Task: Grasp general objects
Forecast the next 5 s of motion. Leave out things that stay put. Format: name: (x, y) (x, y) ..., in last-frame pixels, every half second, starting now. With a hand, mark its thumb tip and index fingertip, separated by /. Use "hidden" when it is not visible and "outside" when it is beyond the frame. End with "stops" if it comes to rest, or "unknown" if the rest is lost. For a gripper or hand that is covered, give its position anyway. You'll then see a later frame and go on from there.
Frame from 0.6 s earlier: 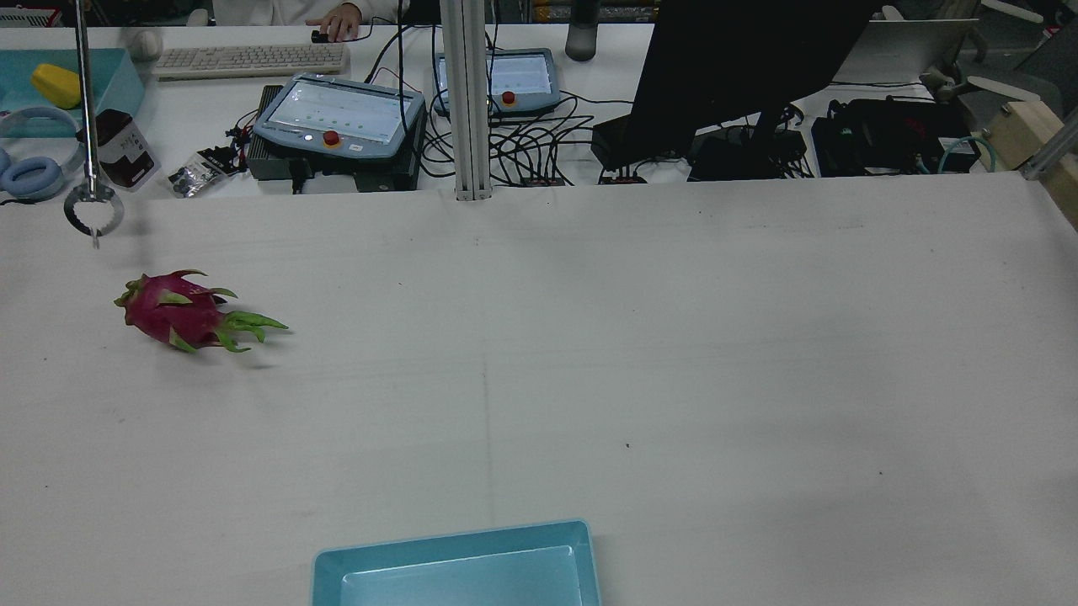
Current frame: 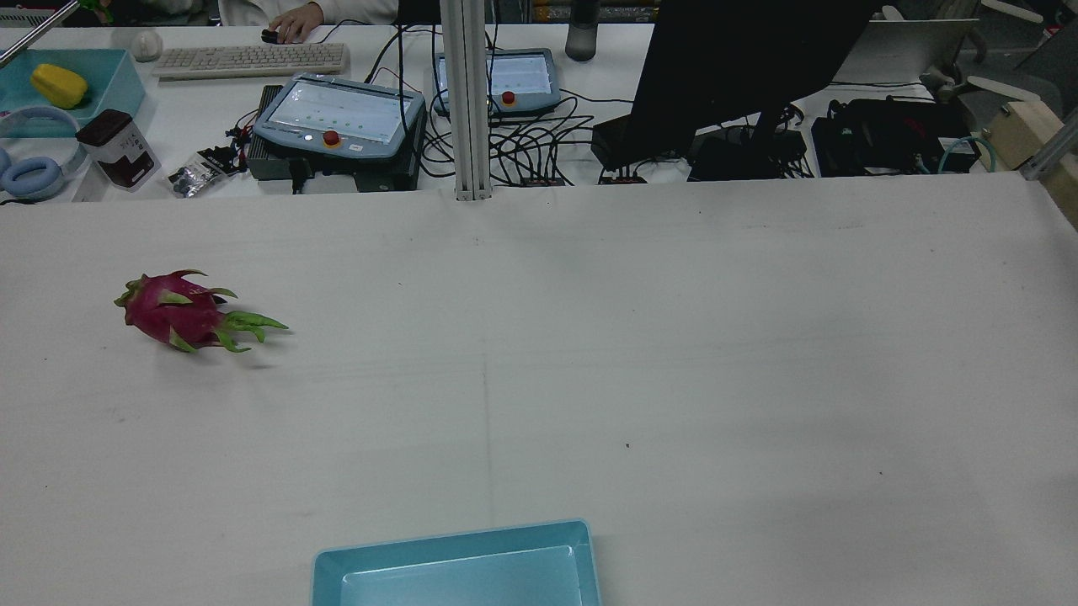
robot hand: outside outside outside outside outside (131, 351)/(203, 216) (170, 358)/(239, 222) (175, 363)/(241, 232) (180, 370)/(244, 246) (178, 369)/(234, 247) (177, 366)/(215, 252)

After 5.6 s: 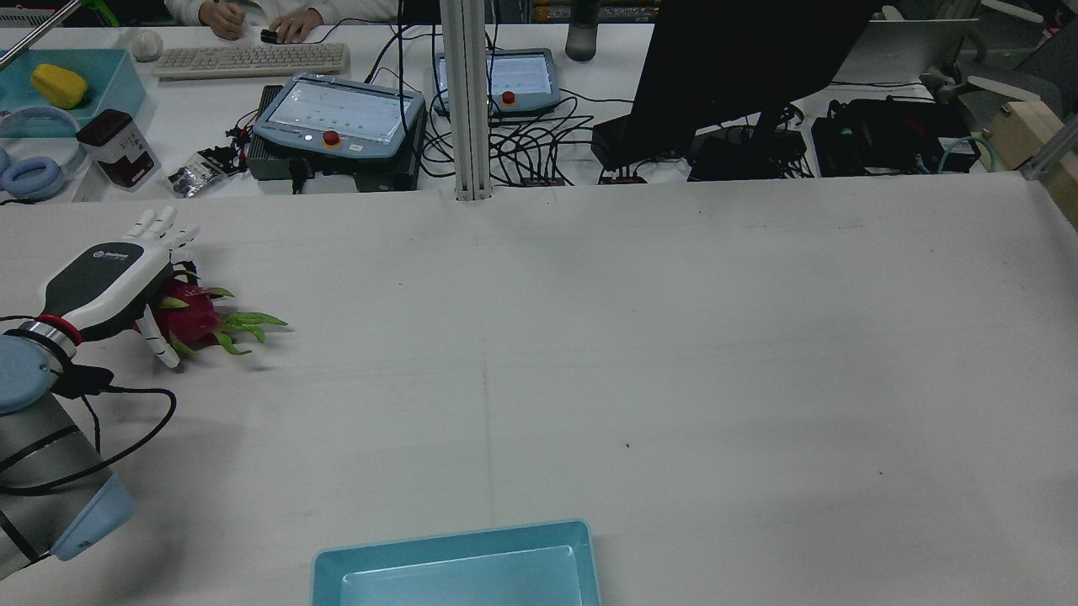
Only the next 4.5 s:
pink dragon fruit: (182, 313) (177, 307) (193, 280) (230, 264) (276, 282) (330, 348) (411, 471) (491, 558) (517, 586) (520, 581)
robot hand: (177, 365)/(194, 274) (172, 358)/(187, 268) (187, 333)/(203, 239) (220, 325)/(243, 223) (258, 350)/(301, 240) (294, 422)/(366, 313) (356, 548)/(454, 438) (425, 604)/(537, 530) (450, 604)/(562, 562) (455, 604)/(564, 550)

